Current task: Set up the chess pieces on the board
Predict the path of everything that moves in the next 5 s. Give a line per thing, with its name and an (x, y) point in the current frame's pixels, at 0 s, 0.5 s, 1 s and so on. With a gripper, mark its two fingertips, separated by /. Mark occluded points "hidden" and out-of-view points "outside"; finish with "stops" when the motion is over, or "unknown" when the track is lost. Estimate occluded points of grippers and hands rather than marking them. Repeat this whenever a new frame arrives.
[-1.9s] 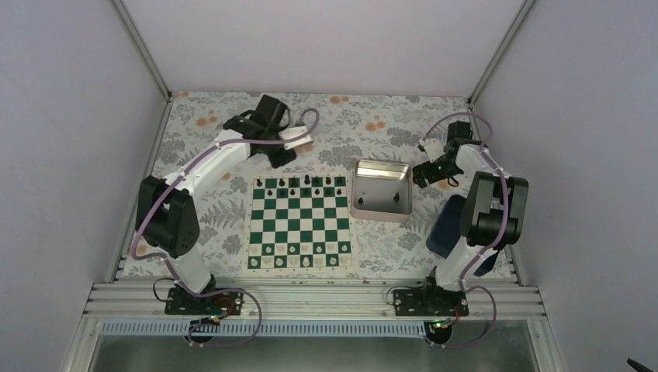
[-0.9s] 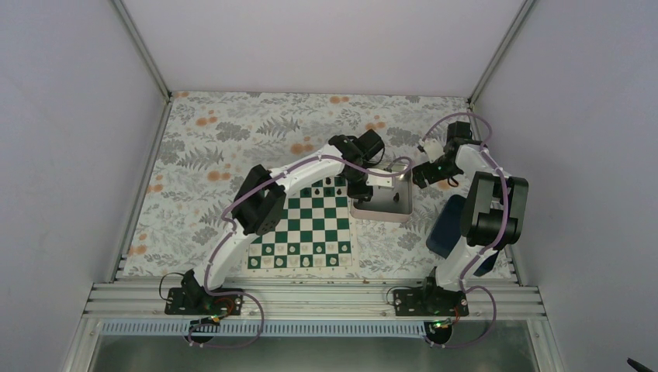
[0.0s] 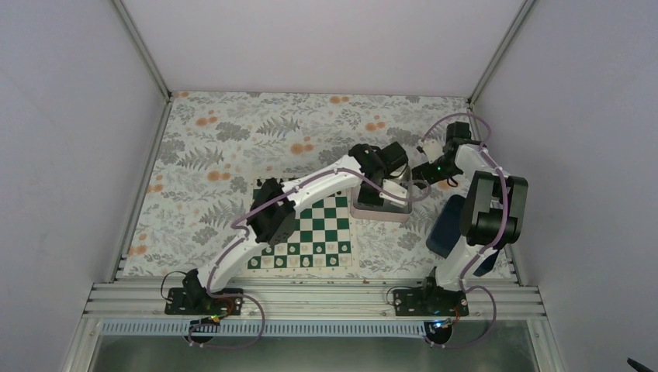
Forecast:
robot's left gripper: (377, 195)/(375, 205) (365, 194)/(362, 203) (365, 194)/(362, 201) (363, 197)/(359, 204) (362, 199)/(360, 203) (364, 196)/(363, 198) (364, 193)/(361, 197) (369, 195)/(365, 200) (385, 135)/(383, 141) (344, 112)/(344, 112) (357, 130)/(357, 130)
robot's right gripper: (413, 182)/(437, 172) (411, 182)/(435, 172) (411, 183)/(435, 173) (410, 183)/(434, 173) (410, 183)/(434, 173) (410, 184)/(433, 173) (409, 185)/(433, 174) (408, 186)/(431, 176) (414, 177)/(439, 165) (416, 182)/(416, 181) (391, 217)/(391, 216)

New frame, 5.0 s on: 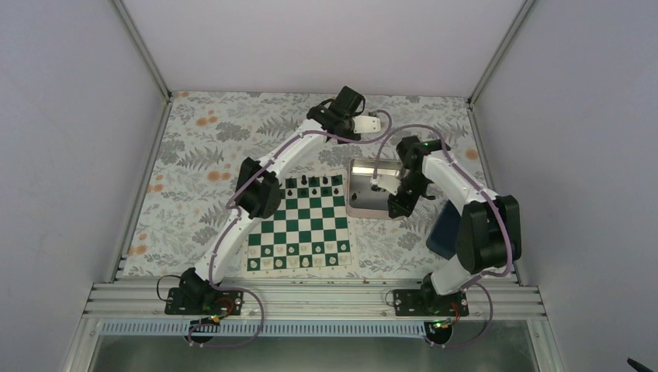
pink metal tin: (376, 189) (376, 188) (375, 182) (377, 178) (379, 176) (380, 174) (374, 167) (360, 152) stops
black chess pawn: hidden hidden (378, 182) (393, 176) (395, 173) (395, 170) (387, 163) (370, 146) stops
black chess pawn: (355, 196) (355, 196) (357, 192) (365, 191) (370, 190) (371, 189) (366, 181) (355, 169) stops
robot's left gripper: (357, 130)/(357, 130) (359, 143)/(359, 143) (361, 148)/(361, 148) (364, 152)/(364, 152) (370, 150)/(370, 150) (376, 156)/(376, 156) (357, 141)/(357, 141) (348, 126)/(348, 126) (316, 110)/(316, 110) (316, 133)/(316, 133) (319, 144)/(319, 144)
robot's right gripper: (391, 216)/(392, 216) (388, 222)/(388, 222) (394, 209)/(395, 208) (408, 194)/(409, 193) (414, 187)/(415, 187) (420, 177)/(421, 177) (422, 178)/(423, 178) (424, 177)/(424, 176) (422, 177)/(423, 177) (418, 177)/(419, 177) (407, 159)/(408, 158)

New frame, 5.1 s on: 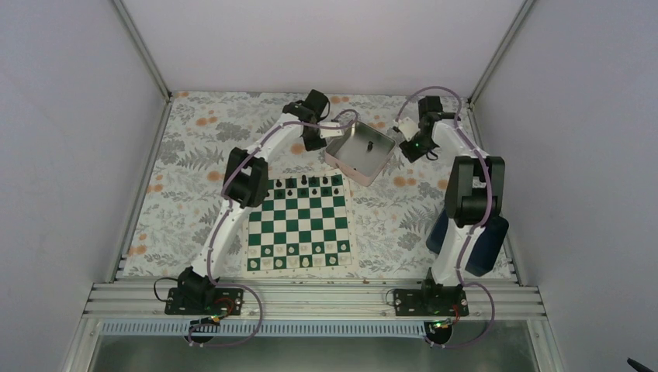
pink metal tin: (360, 152) (360, 152) (367, 151) (380, 150) (394, 154) (394, 153) (393, 152) (391, 150) (395, 152) (407, 158) (412, 161)
black chess pawn: (370, 146) (370, 146) (373, 144) (379, 143) (386, 144) (387, 143) (385, 142) (384, 140) (385, 145) (390, 159) (393, 164)
black chess pawn: (355, 169) (355, 169) (362, 169) hidden hidden (408, 166) (408, 164) (408, 162) (411, 159) (419, 156) (423, 154)
robot's left gripper: (320, 144)/(320, 144) (329, 143)/(329, 143) (337, 143)/(337, 143) (351, 153)/(351, 153) (369, 166)/(369, 166) (355, 116)/(355, 116) (351, 128)/(351, 128) (359, 123)/(359, 123) (365, 134)/(365, 134) (370, 153)/(370, 153) (389, 181)/(389, 181)
robot's right gripper: (407, 155)/(407, 155) (398, 155)/(398, 155) (398, 151)/(399, 150) (408, 139)/(408, 138) (411, 134)/(412, 133) (430, 140)/(431, 140) (428, 165)/(429, 164) (422, 167)/(423, 166) (425, 158)/(425, 158) (429, 150)/(430, 149) (428, 154)/(429, 153)

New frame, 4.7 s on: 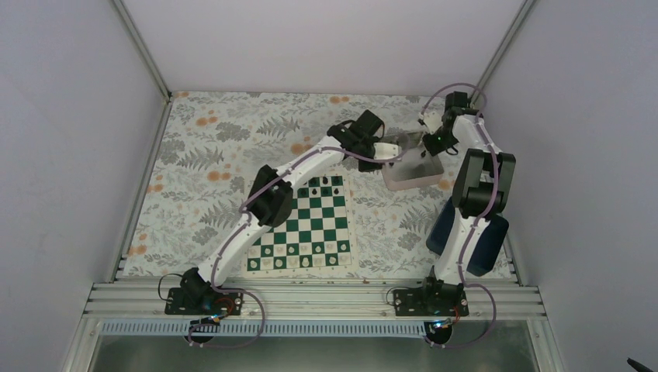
robot's left gripper: (383, 165)/(383, 165) (381, 172)/(381, 174) (351, 99)/(355, 121) (341, 109)/(346, 129) (339, 106)/(345, 127) (336, 109)/(342, 128) (329, 107)/(335, 127) (272, 84)/(289, 113) (223, 95)/(247, 119) (201, 106)/(228, 125) (199, 113)/(226, 131)
robot's right gripper: (430, 149)/(430, 148) (427, 153)/(431, 151) (425, 149)/(433, 144) (421, 155)/(429, 151) (420, 155)/(429, 150) (422, 156)/(426, 154) (420, 155)/(422, 154) (374, 127)/(376, 125) (289, 153)/(290, 151) (255, 188)/(256, 186) (254, 195)/(254, 193)

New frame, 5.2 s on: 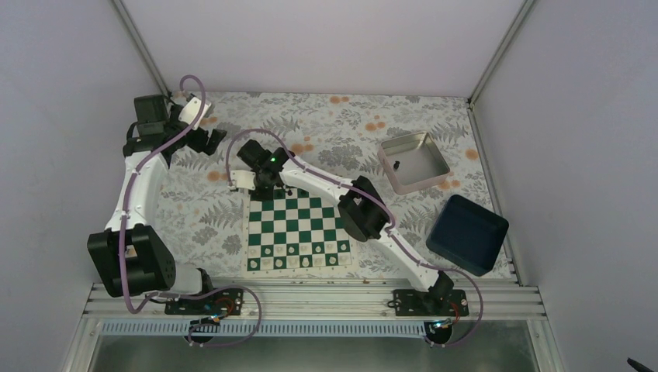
robot's left gripper: (198, 114)/(225, 132) (199, 116)/(226, 134) (200, 116)/(226, 134) (200, 115)/(227, 133) (201, 113)/(228, 129) (207, 111)/(233, 128) (207, 112)/(233, 127) (206, 111)/(233, 127) (207, 113)/(233, 128) (210, 119)/(236, 134) (212, 127)/(237, 142)
robot's right gripper: (254, 195)/(254, 193) (254, 196)/(254, 194) (252, 187)/(252, 185) (260, 165)/(262, 158) (380, 123)/(390, 114) (398, 159)/(407, 152) (396, 168)/(405, 162) (398, 165)/(400, 164) (386, 132)/(387, 131) (303, 144)/(303, 142) (272, 171)/(272, 169)

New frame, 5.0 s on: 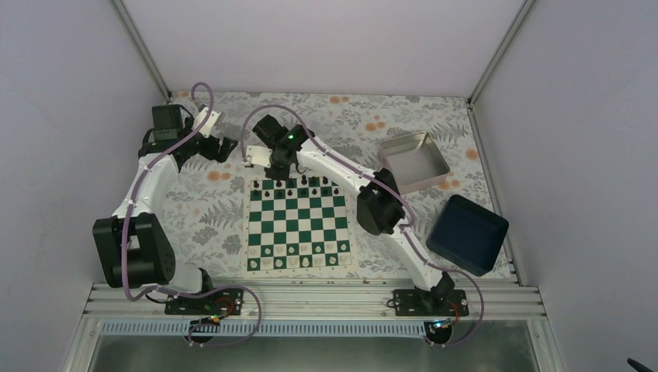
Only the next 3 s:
robot's right gripper: (271, 172)/(272, 170) (268, 182)/(268, 180) (269, 185)/(269, 183) (269, 186)/(269, 184) (268, 185)/(269, 180) (272, 186)/(273, 172) (333, 140)/(349, 110)

